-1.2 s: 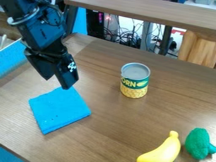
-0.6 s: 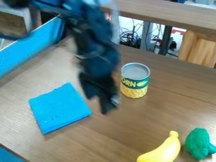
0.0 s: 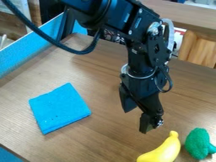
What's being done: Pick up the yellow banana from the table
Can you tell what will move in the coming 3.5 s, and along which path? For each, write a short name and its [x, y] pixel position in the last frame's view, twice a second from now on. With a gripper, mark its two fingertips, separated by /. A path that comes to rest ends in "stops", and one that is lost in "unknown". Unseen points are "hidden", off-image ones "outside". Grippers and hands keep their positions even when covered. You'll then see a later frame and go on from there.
yellow banana: [163, 152] [163, 152] [163, 152] [163, 152] [161, 151] [162, 140] [134, 88] [91, 58]
black robot gripper: [126, 112]/[143, 133] [137, 122]/[154, 144] [149, 131]/[168, 156] [155, 141]/[174, 161] [157, 148]/[172, 161] [162, 137]/[176, 154] [135, 85]/[150, 98] [91, 55]/[106, 64]

